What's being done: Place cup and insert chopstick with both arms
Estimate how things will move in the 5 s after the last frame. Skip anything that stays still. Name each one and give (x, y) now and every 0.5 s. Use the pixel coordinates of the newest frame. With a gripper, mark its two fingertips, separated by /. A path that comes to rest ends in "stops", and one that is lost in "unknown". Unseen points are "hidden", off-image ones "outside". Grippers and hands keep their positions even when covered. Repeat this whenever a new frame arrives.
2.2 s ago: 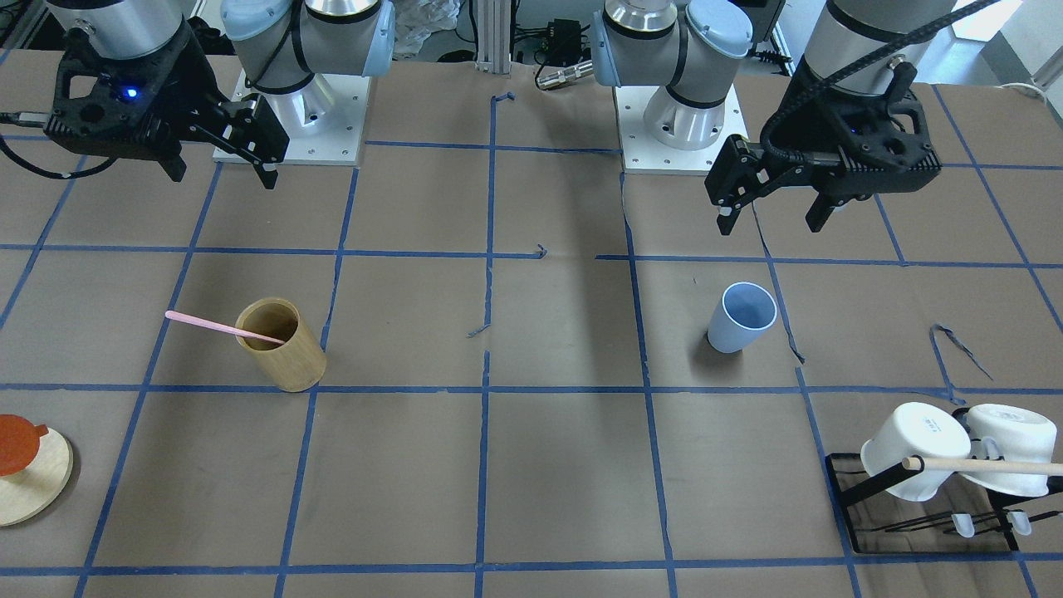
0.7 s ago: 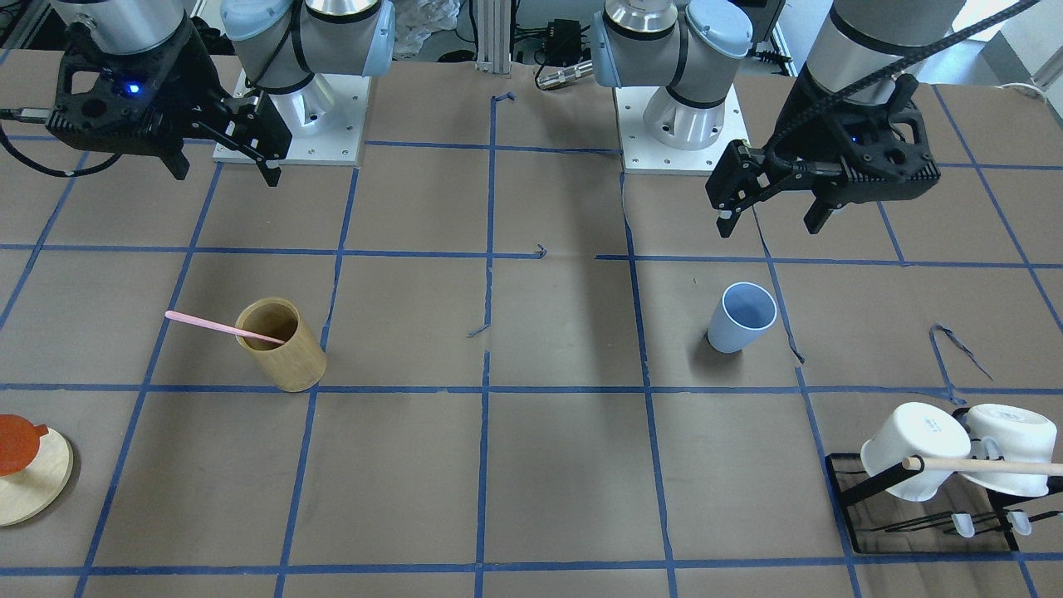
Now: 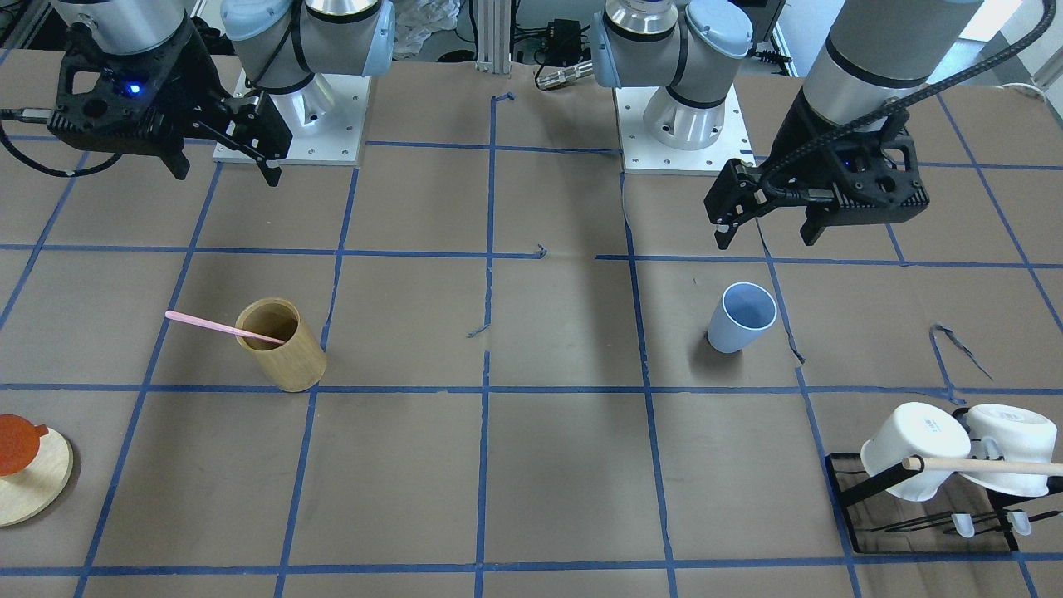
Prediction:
light blue cup: (741, 317) (741, 317) (741, 317) (741, 317) (741, 317) (718, 316) (645, 314) (573, 311) (516, 312) (496, 327) (487, 349)
robot's left gripper: (802, 240)/(724, 244) (823, 260)/(757, 261) (807, 285)/(747, 284) (800, 295)/(743, 294) (788, 297)/(736, 296) (763, 303)/(747, 302) (734, 304)/(731, 304) (616, 293)/(613, 293) (536, 288)/(533, 289) (520, 306)/(517, 306) (513, 328)/(510, 329)
robot's right gripper: (273, 181)/(189, 175) (273, 177)/(187, 186) (260, 211)/(192, 258) (229, 264)/(187, 329) (207, 281)/(175, 348) (207, 287)/(178, 354) (208, 294)/(186, 344) (203, 306)/(192, 332) (199, 312)/(193, 326) (199, 314)/(196, 320) (196, 307)/(193, 314)

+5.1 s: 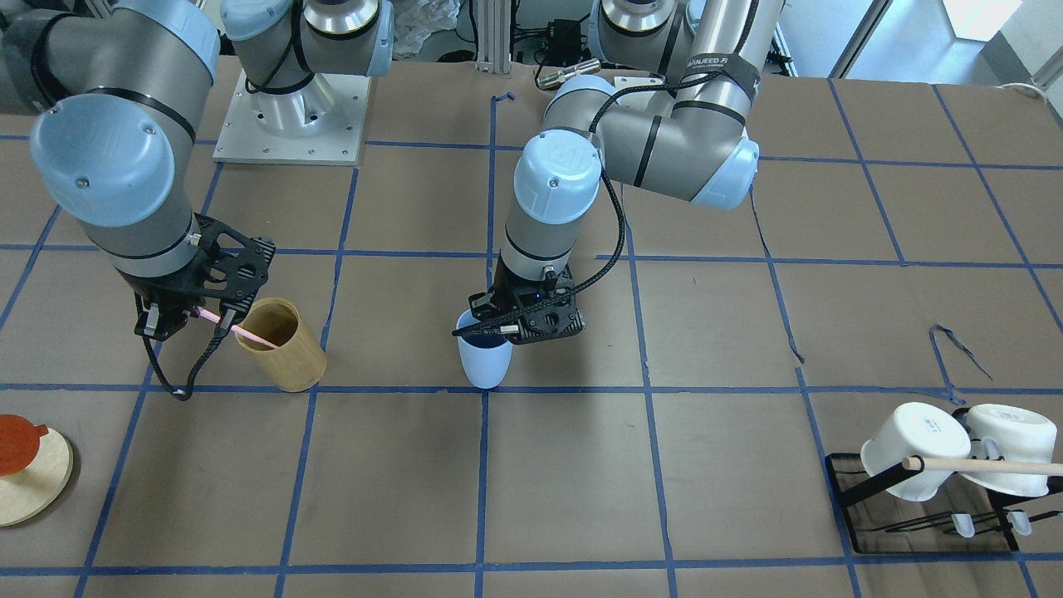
pink chopstick: (244, 332) (240, 313) (248, 295) (299, 288) (405, 298) (434, 300) (455, 301) (471, 304) (475, 312) (478, 320) (478, 321)
robot's left gripper: (512, 332)/(509, 332) (525, 334)/(496, 339) (602, 345)/(559, 353) (749, 301)/(685, 305) (819, 238)/(744, 237) (810, 220)/(735, 218) (798, 222)/(724, 219) (800, 220)/(725, 217) (808, 227)/(729, 225) (815, 232)/(735, 230) (818, 233)/(737, 231)
robot's right gripper: (194, 304)/(191, 310) (184, 278)/(180, 284) (158, 243)/(154, 250) (248, 231)/(244, 237) (371, 241)/(367, 247) (412, 231)/(407, 236) (424, 243)/(419, 248) (444, 249)/(437, 256) (465, 235)/(428, 269) (394, 221)/(310, 260) (304, 203)/(207, 216)

